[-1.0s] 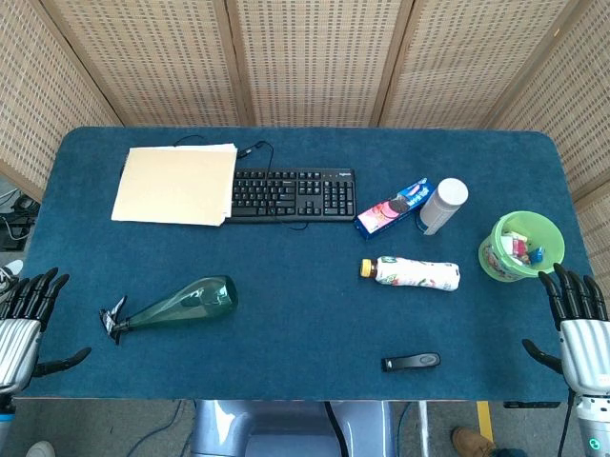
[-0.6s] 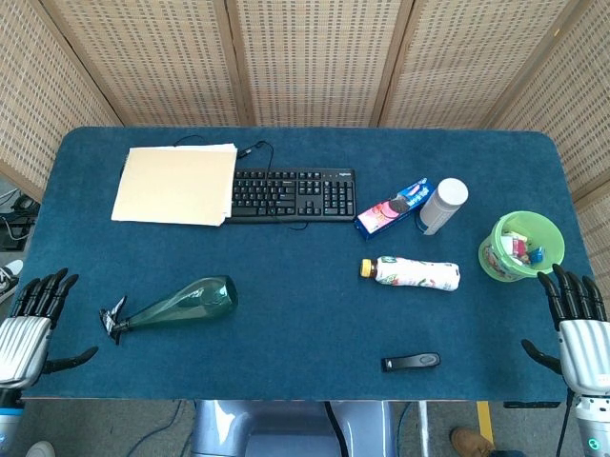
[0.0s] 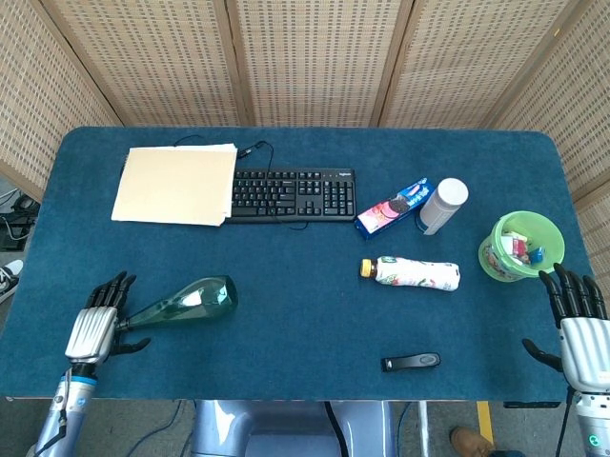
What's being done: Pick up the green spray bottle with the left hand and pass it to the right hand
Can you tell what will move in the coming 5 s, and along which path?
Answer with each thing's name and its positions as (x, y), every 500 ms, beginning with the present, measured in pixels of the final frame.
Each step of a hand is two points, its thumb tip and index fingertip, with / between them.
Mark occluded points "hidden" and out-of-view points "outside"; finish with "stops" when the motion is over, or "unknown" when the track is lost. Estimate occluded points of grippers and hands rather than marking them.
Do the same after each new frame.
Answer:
green spray bottle: (179, 306) (179, 306) (181, 300) (214, 278) (280, 265) (337, 264) (355, 265) (358, 267) (360, 268) (360, 266) (360, 262)
left robot hand: (150, 340)/(134, 276) (166, 333)/(157, 292) (174, 322)/(165, 291) (201, 299)/(196, 266) (262, 284)/(262, 248) (316, 281)/(317, 245) (334, 282)/(334, 246) stops
right robot hand: (523, 340)/(540, 272) (526, 338)/(544, 271) (524, 339)/(543, 270) (522, 335)/(537, 267) (497, 322)/(506, 252) (459, 309)/(454, 239) (423, 304)/(406, 238) (397, 300)/(374, 237) (389, 295)/(365, 231) (382, 291)/(358, 227) (379, 283)/(357, 225)

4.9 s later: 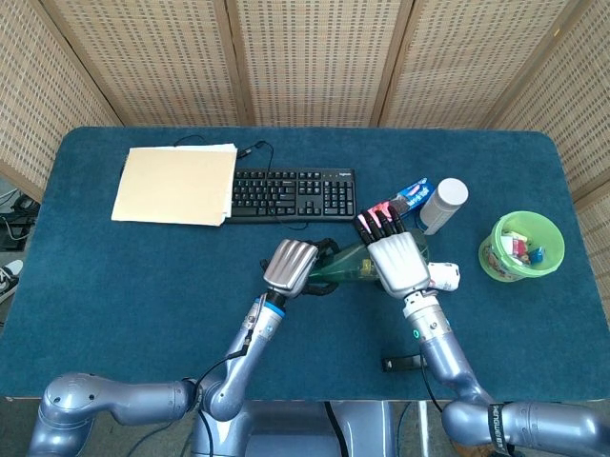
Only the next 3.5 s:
green spray bottle: (360, 263) (360, 262) (360, 263) (365, 264) (367, 264) (333, 265) (292, 261) (273, 266)
left robot hand: (336, 284)/(337, 248) (334, 283)/(335, 243) (328, 283)/(328, 221) (290, 263)/(278, 188) (182, 255)/(149, 181) (87, 290)/(40, 221) (88, 297)/(44, 227) (83, 297)/(37, 225)
right robot hand: (379, 284)/(356, 220) (380, 283)/(360, 235) (381, 284)/(361, 235) (385, 285)/(368, 236) (386, 287)/(371, 237) (354, 290)/(349, 242) (298, 297)/(303, 242) (271, 307)/(284, 250)

